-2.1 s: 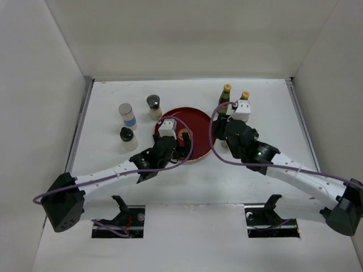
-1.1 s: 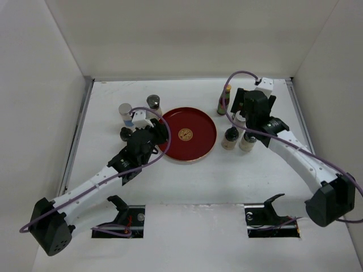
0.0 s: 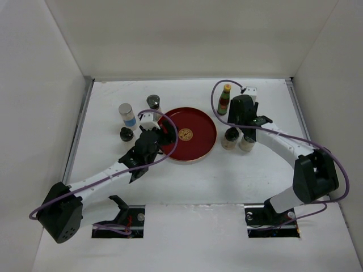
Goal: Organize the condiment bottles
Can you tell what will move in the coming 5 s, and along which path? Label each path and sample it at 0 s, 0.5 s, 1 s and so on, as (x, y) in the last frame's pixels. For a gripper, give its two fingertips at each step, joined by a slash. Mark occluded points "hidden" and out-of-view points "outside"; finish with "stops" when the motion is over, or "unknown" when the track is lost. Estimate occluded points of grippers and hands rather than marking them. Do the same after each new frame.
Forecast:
blue-label shaker with silver lid: hidden (219, 109) (191, 105) (189, 107) stops
grinder jar with clear dark top: (154, 107) (154, 107) (154, 107) (154, 107) hidden (154, 107) (156, 108) (166, 114) (172, 119) stops
robot's left gripper: (163, 128)/(176, 126) (159, 127)/(172, 126) (153, 128)/(166, 125) (150, 128)/(164, 124) (146, 107)/(162, 101) (146, 101)/(162, 97) (148, 105)/(160, 102) (155, 104)/(169, 101) (164, 113)/(177, 112) (153, 111)/(171, 108) (120, 134)/(136, 127)
robot's right gripper: (233, 116)/(246, 117) (216, 102)/(230, 102) (185, 103)/(197, 101) (182, 101)/(200, 98) (200, 112)/(208, 112) (193, 125)/(211, 123) (194, 125)/(211, 123) (196, 125)/(213, 123) stops

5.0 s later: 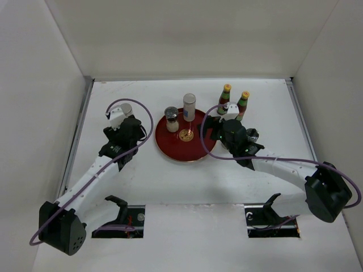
blue-label shaker with silver lid: (128, 116) (128, 116) (128, 116) (128, 116) (128, 116) (128, 116) (128, 116) hidden (128, 116) (142, 108) (167, 116)
robot's left gripper: (120, 137)/(135, 130) (120, 137)/(134, 129) (120, 134)/(131, 128) (121, 135)/(132, 129) (139, 128)/(152, 124) (157, 132)/(169, 130) (151, 124)/(170, 120) (117, 114)/(133, 104) (118, 112)/(129, 105) (128, 101)/(140, 95) (167, 103)/(181, 102)
robot's right gripper: (198, 125)/(215, 124) (197, 126)/(214, 125) (197, 126)/(214, 125) (197, 126)/(214, 125) (197, 126)/(214, 125) (198, 126)/(215, 124) (198, 125)/(215, 124) (198, 126)/(215, 125) (197, 126)/(214, 126) (197, 126)/(214, 125) (212, 120)/(225, 121)

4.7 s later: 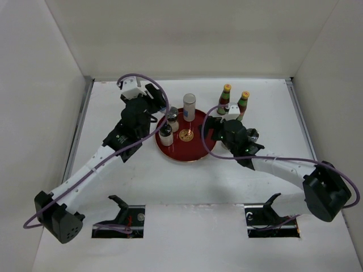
blue-label shaker with silver lid: (153, 102) (177, 127) (180, 138) (178, 143) stops
sauce bottle with yellow cap: (224, 100) (224, 100) (224, 100) (224, 100) (224, 100) (224, 100) (224, 100) (224, 100) (218, 103) (199, 120) (187, 125)
robot's left gripper: (145, 95)/(159, 90) (174, 112)/(188, 112) (171, 130)/(184, 131) (169, 128)/(188, 129) (156, 122)/(163, 121) (141, 126)/(148, 123) (142, 126)/(149, 123) (144, 127)/(152, 124) (142, 127)/(153, 123) stops
robot's right gripper: (199, 125)/(216, 125) (218, 118)/(228, 119) (215, 117)/(230, 120) (216, 108)/(228, 110) (222, 87)/(238, 90) (219, 88)/(234, 90) (224, 89)/(233, 89) (224, 86)/(231, 86) (222, 88)/(230, 88) (194, 107)/(202, 105) (179, 114)/(187, 112)

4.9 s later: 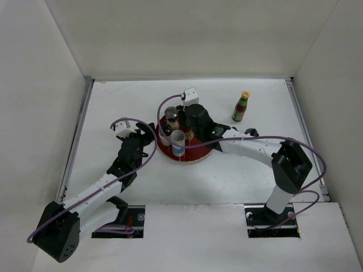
sauce bottle with yellow cap: (241, 107) (241, 107) (241, 107) (241, 107) (238, 106) (222, 109) (204, 115) stops
robot's right gripper: (180, 114)/(187, 112) (173, 112)/(189, 106) (236, 81)/(251, 84) (241, 93)/(253, 96) (241, 93)/(248, 95) (214, 91)/(222, 91) (200, 102)/(207, 101) (191, 103)/(208, 100) (223, 117)/(232, 117) (222, 129)/(239, 130) (224, 132)/(237, 133)

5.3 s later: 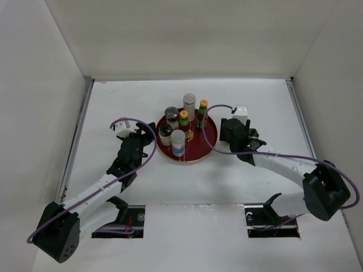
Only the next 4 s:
tan spice jar with black cap: (230, 138) hidden (195, 143) stops
cream jar with dark top: (248, 140) (248, 140) (248, 140) (248, 140) (248, 140) (238, 137) (211, 129) (208, 131) (208, 131)
robot's left gripper: (140, 128)/(152, 123) (140, 129)/(153, 123) (140, 128)/(153, 123) (140, 128)/(152, 123) (140, 128)/(153, 123) (139, 128)/(152, 122) (132, 132)/(147, 122) (132, 133)/(147, 123) (131, 136)/(147, 125)
robot's right gripper: (224, 130)/(238, 131) (194, 133)/(208, 130) (188, 135)/(206, 132) (239, 121)/(259, 127) (243, 129)/(260, 135) (235, 129)/(249, 132) (206, 122)/(219, 123) (198, 122)/(216, 122) (216, 110)/(234, 114)

